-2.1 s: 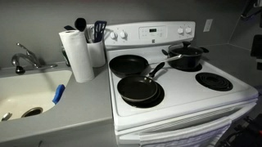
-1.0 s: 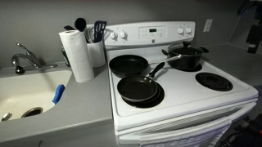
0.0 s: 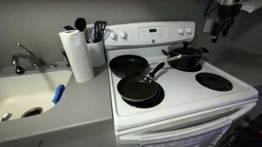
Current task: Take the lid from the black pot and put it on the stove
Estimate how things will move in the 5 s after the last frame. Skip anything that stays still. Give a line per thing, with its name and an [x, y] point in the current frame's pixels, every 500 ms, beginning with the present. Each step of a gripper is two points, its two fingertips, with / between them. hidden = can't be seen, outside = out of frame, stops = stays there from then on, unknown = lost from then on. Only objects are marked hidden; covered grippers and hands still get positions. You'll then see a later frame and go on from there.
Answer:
glass pot lid with black knob: [185, 50] [185, 50] [185, 50] [185, 50] [185, 50] [185, 50] [185, 50] [185, 50] [185, 50] [187, 48] [190, 44]
black robot gripper: [214, 42]/[224, 36] [208, 42]/[219, 37] [201, 43]/[211, 38] [190, 43]/[199, 40] [185, 45]/[193, 42] [182, 47]/[189, 44] [184, 47]/[188, 44] [185, 47]/[187, 45] [185, 47]/[187, 45] [186, 45]/[189, 43] [188, 41]/[190, 39]

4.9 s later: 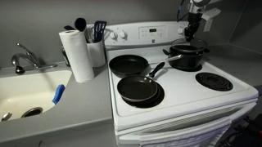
glass pot lid with black knob: [190, 45] [190, 41] [189, 42] [188, 54] [186, 64] [183, 72] [186, 69] [189, 66] [191, 64] [191, 68] [196, 78]
black robot gripper: [187, 41]/[190, 39] [188, 37]/[191, 36] [186, 38]/[189, 36] [184, 49]/[189, 47] [183, 59]/[187, 56] [182, 67]/[186, 64] [185, 64]/[188, 61] [187, 61]/[191, 58] [189, 59]/[193, 56] [191, 62]/[195, 60] [194, 72]/[198, 70]

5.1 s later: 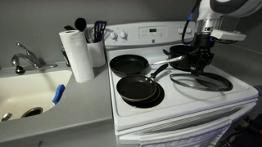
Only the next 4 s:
glass pot lid with black knob: [198, 81] [199, 81] [188, 78] [184, 80] [182, 82] [180, 82] stops
black robot gripper: [195, 76]/[199, 73] [195, 76]/[199, 73] [186, 73]/[190, 70] [183, 75]/[186, 73] [181, 78]/[184, 76] [179, 78]/[182, 76] [177, 72]/[184, 69] [175, 65]/[186, 61] [174, 60]/[188, 56]

